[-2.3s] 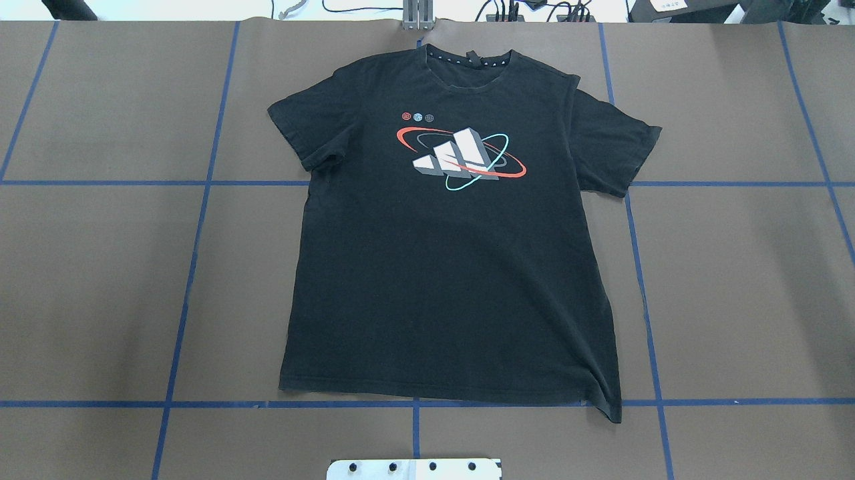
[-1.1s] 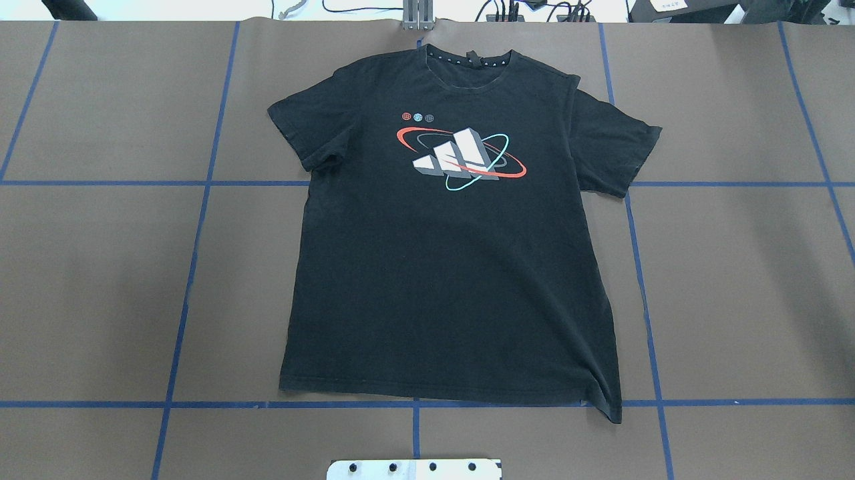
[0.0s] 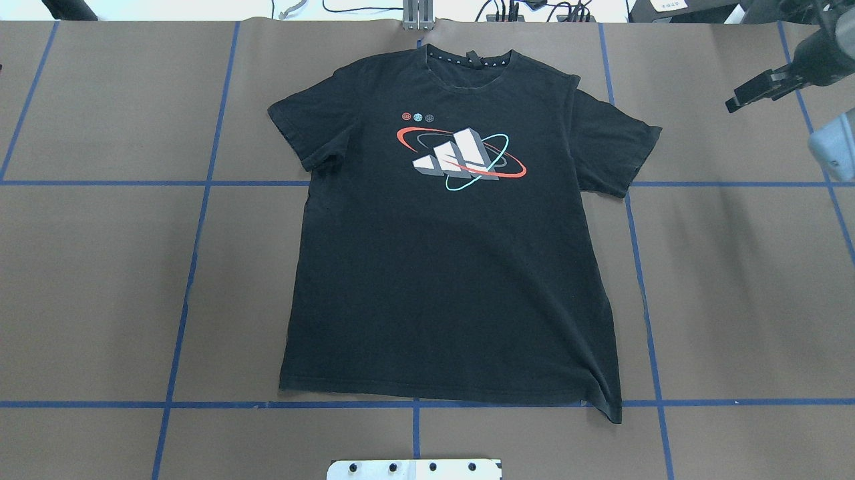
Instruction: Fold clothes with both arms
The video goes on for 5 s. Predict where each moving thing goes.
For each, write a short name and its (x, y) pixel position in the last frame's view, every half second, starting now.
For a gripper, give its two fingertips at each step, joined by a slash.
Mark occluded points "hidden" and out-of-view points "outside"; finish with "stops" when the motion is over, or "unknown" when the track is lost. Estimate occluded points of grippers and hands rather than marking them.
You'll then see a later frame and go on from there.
robot's left gripper: outside outside/(38, 55) (22, 58)/(62, 58) stops
robot's right gripper: (728, 108)/(768, 96) (655, 111)/(696, 104) (642, 118)/(680, 111) (642, 126)/(676, 120) (642, 133)/(672, 128) (645, 136)/(663, 133) (646, 137)/(662, 135) (647, 138)/(665, 135) (654, 136)/(654, 136) (640, 124)/(641, 124) (580, 103)/(581, 103)

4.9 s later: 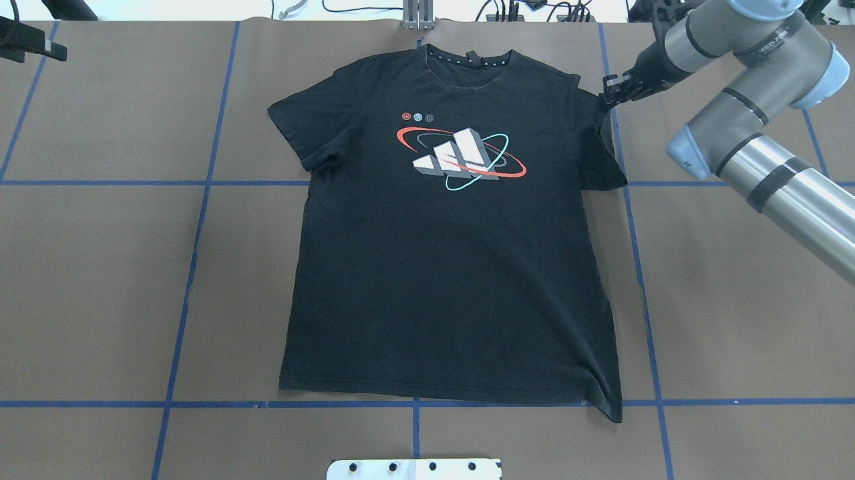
robot's left gripper: (25, 57)/(64, 56) (24, 59)/(63, 59) (24, 59)/(62, 58) (29, 56)/(68, 54) (110, 55)/(150, 50) (200, 81)/(239, 74) (242, 96)/(279, 90) (252, 97)/(285, 93) (262, 102)/(290, 98) (265, 107)/(292, 104) (269, 107)/(290, 105)
robot's right gripper: (600, 107)/(600, 107) (525, 95)/(526, 95) (502, 92)/(506, 91) (495, 89)/(528, 85) (508, 78)/(552, 80) (521, 87)/(565, 95) (525, 90)/(569, 99) stops

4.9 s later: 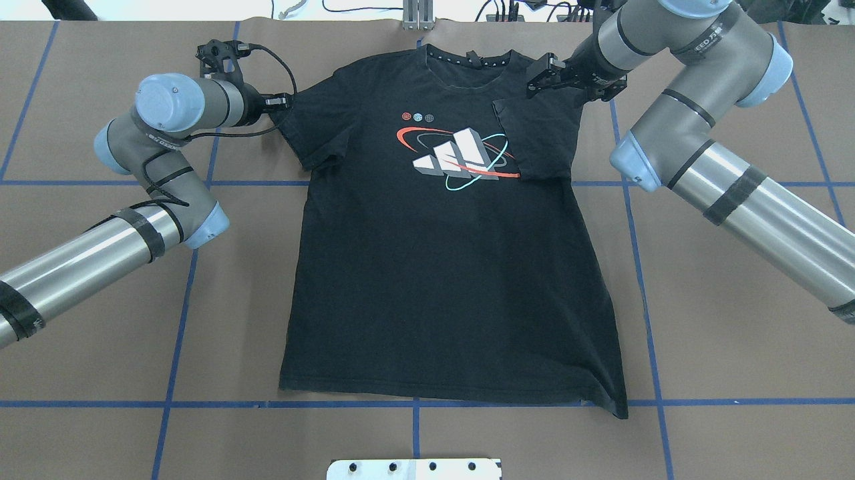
robot's left gripper: (268, 107)/(290, 105) (272, 107)/(287, 106) (283, 104)/(284, 103) (310, 87)/(311, 87) (361, 93)/(362, 93) (404, 96)/(405, 96) (423, 103)/(424, 103) (421, 107)/(431, 104) (406, 105)/(444, 92) (356, 135)/(397, 119) (285, 179)/(328, 164)
robot's right gripper: (529, 95)/(573, 104) (529, 95)/(572, 103) (529, 95)/(573, 103) (530, 95)/(573, 104) (531, 94)/(575, 103) (554, 90)/(597, 99) (573, 95)/(615, 103) (574, 95)/(617, 102) (570, 96)/(613, 105) (581, 124)/(623, 137) (605, 202)/(647, 218)

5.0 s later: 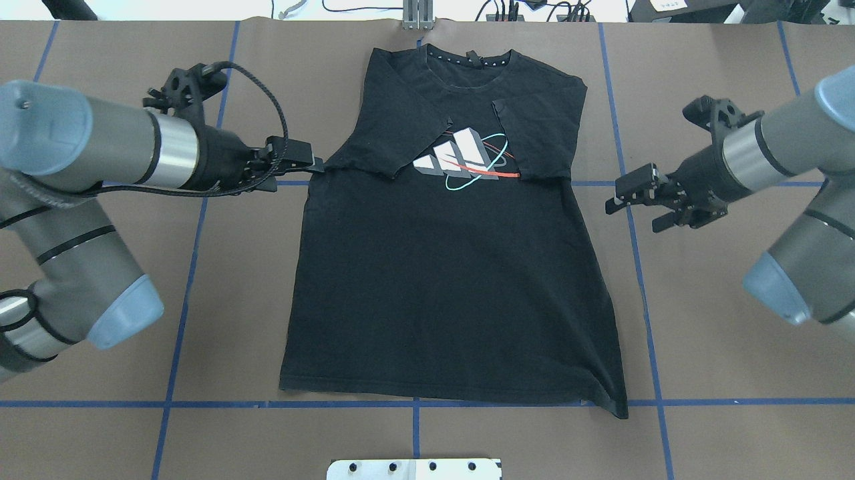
robot's left gripper: (282, 182)/(324, 166) (258, 199)/(300, 180) stops
robot's right gripper: (606, 207)/(649, 223) (591, 291)/(637, 307) (578, 363)/(627, 373) (595, 393)/(645, 402) (600, 399)/(649, 408) (600, 403)/(641, 410) (602, 407)/(637, 413) (603, 410)/(637, 416) (603, 412)/(633, 417) stops

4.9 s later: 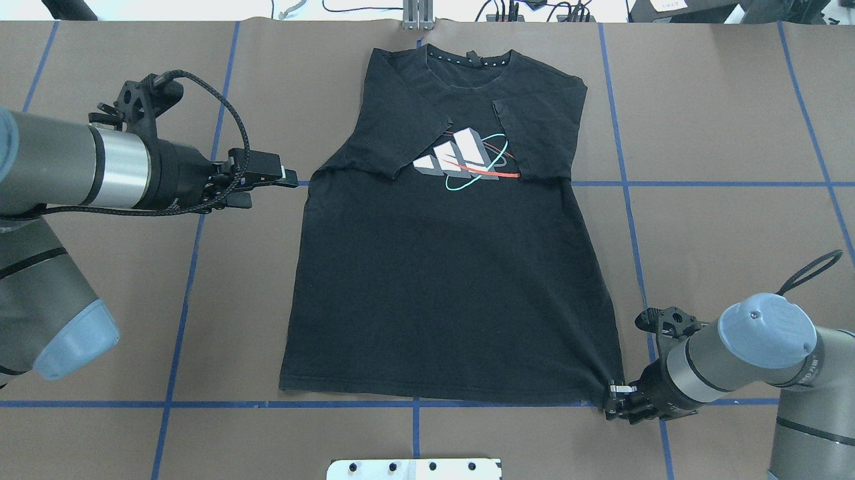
robot's left gripper: (252, 199)/(295, 181) (253, 200)/(295, 181) (253, 200)/(295, 181) (252, 200)/(294, 181) (256, 210)/(298, 191) (259, 278)/(300, 257) (261, 354)/(303, 336) (264, 373)/(307, 356) (271, 377)/(310, 361) (274, 386)/(313, 372) (277, 390)/(312, 377)
robot's right gripper: (607, 414)/(629, 418) (609, 415)/(630, 419) (615, 417)/(623, 418) (616, 412)/(618, 412) (614, 405)/(616, 406) (610, 394)/(612, 395) (604, 378)/(606, 378) (599, 371)/(601, 371) (602, 368)/(604, 368) stops

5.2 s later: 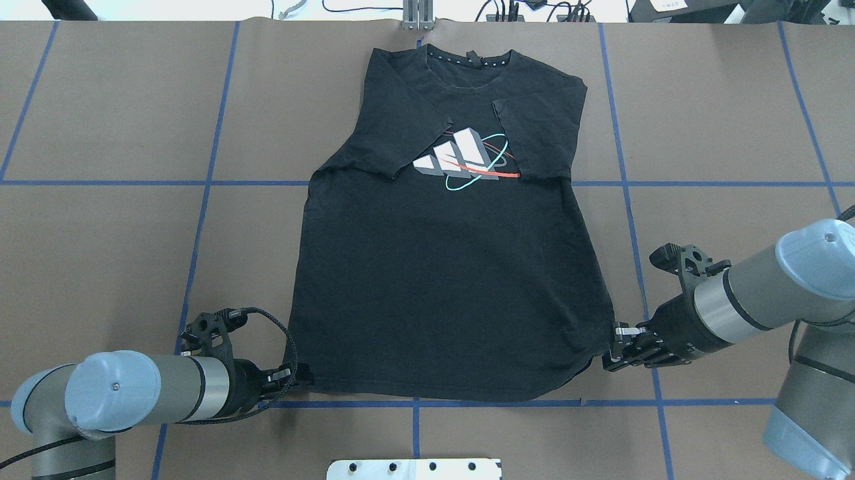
black printed T-shirt: (454, 239) (454, 239) (454, 239) (454, 239) (453, 247) (450, 280) (446, 313) (442, 337) (438, 328) (436, 300) (437, 272)
robot's left gripper: (278, 390)/(312, 378) (289, 388)/(316, 379) (298, 386)/(320, 378) (304, 381)/(313, 377) (311, 378)/(312, 378) (300, 404)/(302, 403) outside outside outside (251, 373)/(253, 373) (269, 288)/(271, 287)
robot's right gripper: (605, 364)/(606, 365) (606, 363)/(607, 363) (608, 363)/(610, 363) (608, 363)/(610, 363) (611, 367)/(613, 368) (626, 397)/(627, 398) (675, 450)/(677, 450) outside outside (649, 389)/(650, 390) (624, 277)/(625, 278)

